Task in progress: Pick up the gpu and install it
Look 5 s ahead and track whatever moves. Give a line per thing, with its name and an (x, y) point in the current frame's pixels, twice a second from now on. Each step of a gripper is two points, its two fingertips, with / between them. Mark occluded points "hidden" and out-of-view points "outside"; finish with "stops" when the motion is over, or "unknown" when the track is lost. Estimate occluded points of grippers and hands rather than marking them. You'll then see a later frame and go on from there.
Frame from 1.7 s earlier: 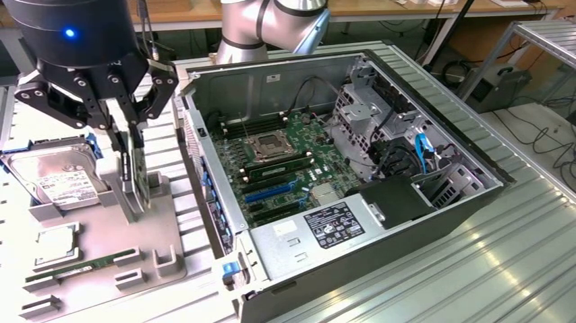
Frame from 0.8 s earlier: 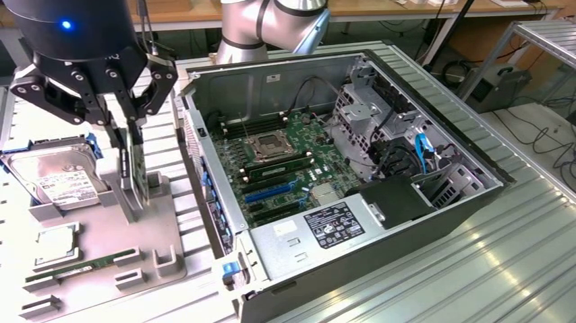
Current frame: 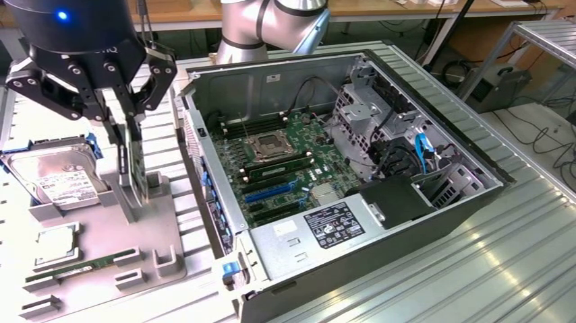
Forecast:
graphics card: (130, 155) (129, 153) (129, 151) (128, 149) (128, 147) (127, 145) (126, 144) (126, 143) (125, 142) (128, 141) (132, 140)
gripper: (136, 136)/(120, 139) (135, 134)/(119, 137) (134, 132)/(118, 135) (134, 130)/(117, 133) (133, 128)/(117, 131) (132, 126)/(116, 129) (132, 124)/(115, 127) (131, 123)/(115, 125) (131, 123)/(115, 125) (132, 123)/(116, 125) (140, 121)/(123, 124)

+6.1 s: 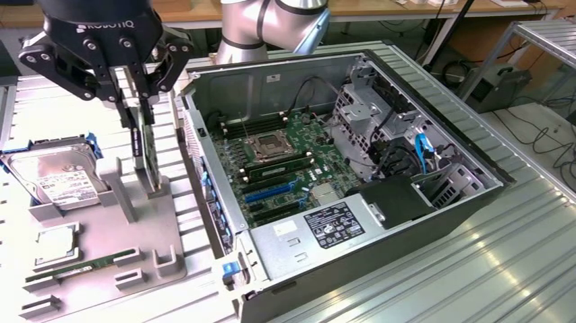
graphics card: (141, 138) (143, 138) (147, 137) (150, 136) (154, 136) (157, 134) (161, 134) (165, 133) (169, 132) (174, 131) (178, 130)
gripper: (148, 120)/(132, 122) (150, 120)/(134, 122) (152, 119)/(137, 121) (156, 119)/(140, 121) (159, 118)/(143, 120) (163, 117)/(147, 120) (167, 117)/(152, 119) (171, 116)/(156, 118) (175, 115)/(160, 117) (179, 114)/(164, 117) (183, 114)/(168, 116)

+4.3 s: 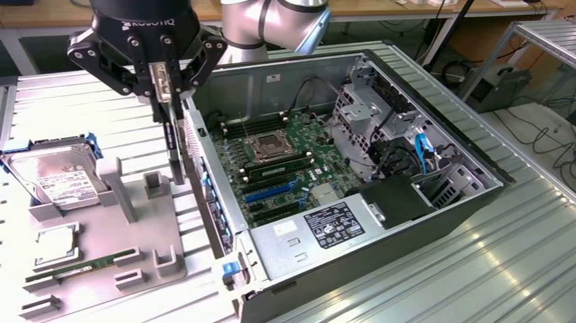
graphics card: (172, 132) (176, 131) (187, 129) (205, 128) (224, 126) (243, 125) (257, 123) (266, 121) (271, 121) (274, 120) (277, 120)
gripper: (177, 115)/(162, 117) (181, 114)/(167, 116) (186, 113)/(171, 115) (190, 112)/(176, 114) (194, 112)/(179, 114) (219, 107)/(206, 109) (265, 105)/(254, 106) (268, 104)/(256, 106) (270, 104)/(259, 106) (273, 104)/(262, 106) (276, 104)/(265, 106)

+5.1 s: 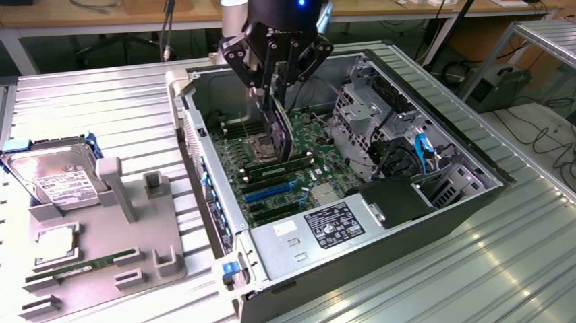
graphics card: (278, 120) (283, 121) (287, 122) (292, 122) (297, 122) (303, 123) (308, 123) (312, 122) (315, 122) (319, 121) (320, 121)
gripper: (276, 104)/(265, 106) (280, 105)/(269, 106) (284, 105)/(274, 107) (292, 106)/(281, 108) (298, 107)/(288, 108) (304, 107)/(294, 108) (309, 107)/(300, 109) (316, 108)/(306, 110) (321, 108)/(311, 110) stops

